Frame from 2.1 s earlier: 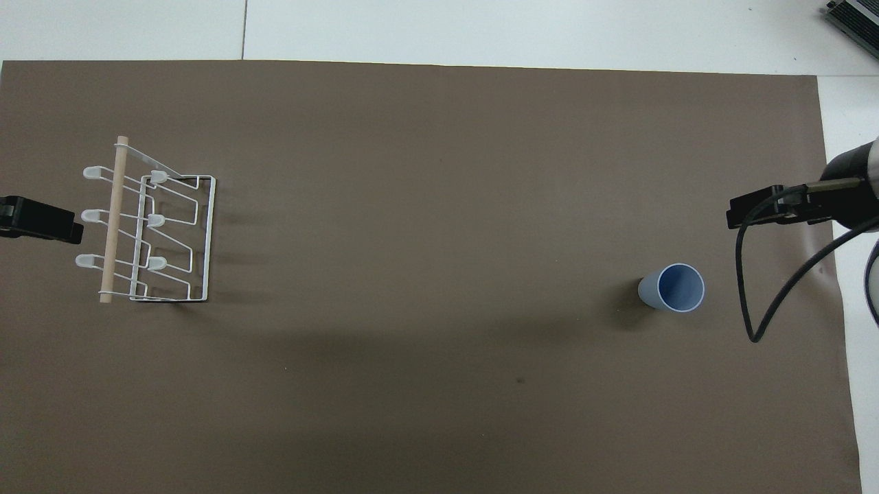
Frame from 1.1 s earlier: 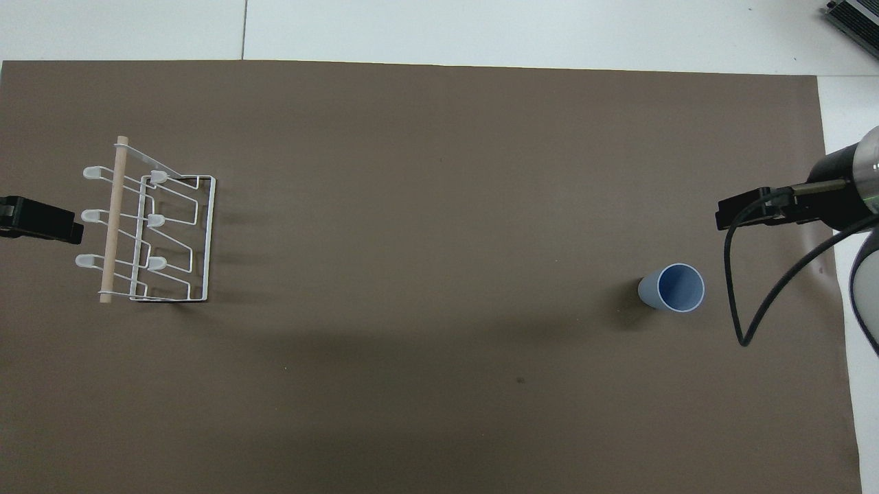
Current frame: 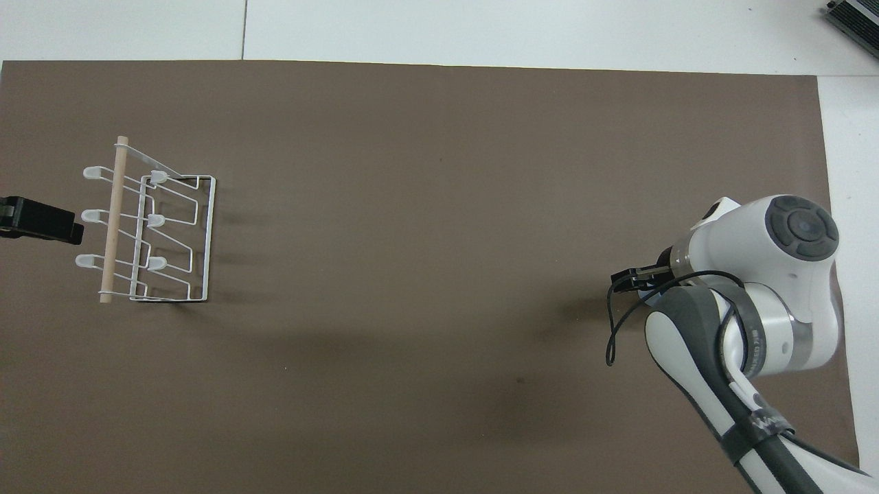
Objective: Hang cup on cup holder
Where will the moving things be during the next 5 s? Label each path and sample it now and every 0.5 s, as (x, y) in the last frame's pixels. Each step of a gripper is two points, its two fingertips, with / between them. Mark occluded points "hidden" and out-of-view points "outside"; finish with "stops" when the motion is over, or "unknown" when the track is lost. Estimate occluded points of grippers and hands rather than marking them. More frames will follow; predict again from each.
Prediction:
blue plastic cup: hidden (672, 288) (672, 288) (669, 282) (668, 269) (663, 254) (602, 236) (524, 239) (391, 248) (324, 266) (299, 271)
robot's left gripper: (70, 234)/outside (71, 234)/outside (71, 235)/outside (74, 235)/outside (76, 236)/outside (70, 235)/outside (75, 255)/outside (118, 235)/(44, 260) (171, 166)/(136, 239) (247, 186)/(224, 270) (288, 224)/(266, 307)
robot's right gripper: (671, 280)/(620, 286) (670, 281)/(620, 288) (654, 286)/(631, 289) (646, 286)/(643, 286) (649, 272)/(646, 273) (648, 246)/(645, 246) (591, 241)/(589, 242) (459, 253)/(455, 254) (359, 249)/(355, 249) (295, 271)/(291, 270) (294, 269)/(290, 268)

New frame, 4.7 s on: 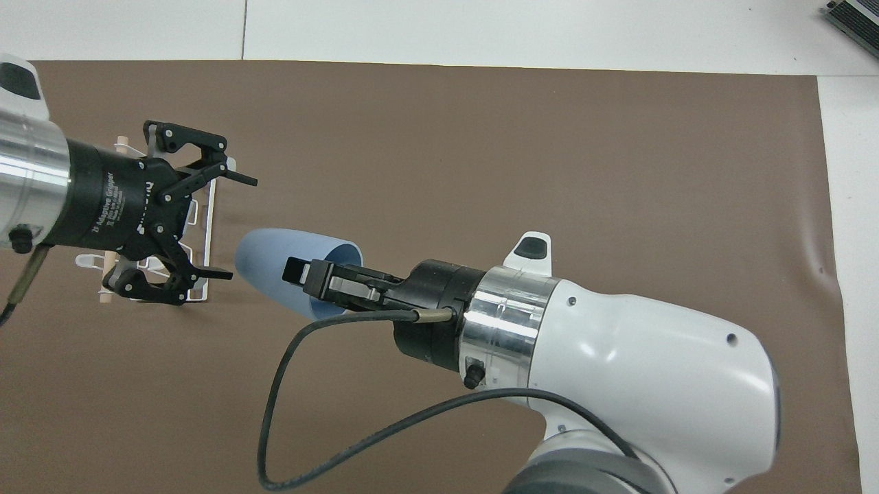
blue plastic cup: (299, 272) (299, 270) (296, 267) (260, 241) (223, 213) (175, 203) (148, 192) (104, 168) (116, 164) (137, 167) (162, 180)
robot's left gripper: (272, 212)/(248, 296) (287, 230)/(272, 298) (284, 227)/(271, 293) (251, 205)/(241, 270) (202, 170)/(192, 232) (152, 162)/(134, 217) (101, 145)/(82, 198) (105, 142)/(86, 191) (115, 140)/(99, 186) (133, 142)/(119, 188) (141, 138)/(123, 193)
robot's right gripper: (292, 271)/(289, 270) (294, 269)/(291, 268) (294, 267)/(290, 265) (328, 271)/(277, 254) (364, 262)/(295, 259) (462, 245)/(400, 279) (581, 224)/(523, 251) (675, 226)/(614, 238) (703, 250)/(642, 258) (752, 248)/(683, 256) (774, 249)/(705, 253)

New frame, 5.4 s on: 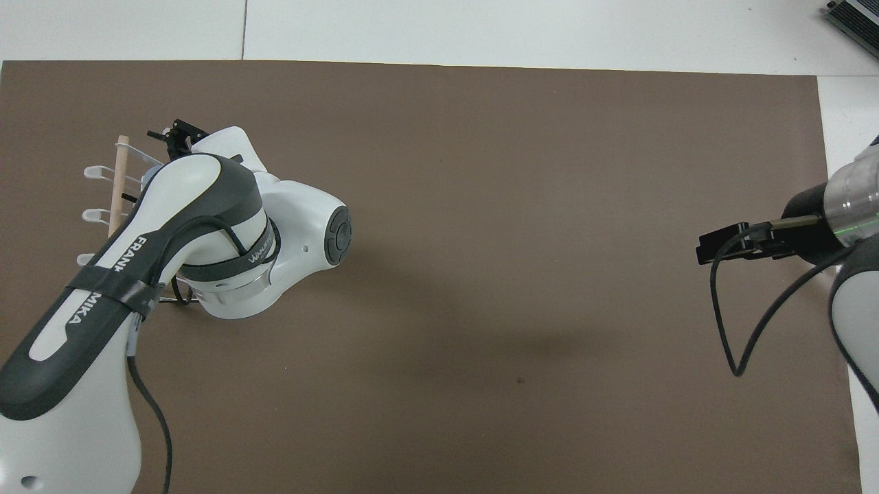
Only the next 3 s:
robot's left gripper: (149, 137)/(125, 194) (177, 169)/(125, 211) (191, 203)/(121, 232) (139, 235)/(54, 251) (101, 231)/(16, 233) (67, 235)/outside (71, 250)/outside
robot's right gripper: (771, 251)/(702, 256) (773, 250)/(704, 254) (777, 233)/(707, 235) (787, 230)/(713, 229) stops

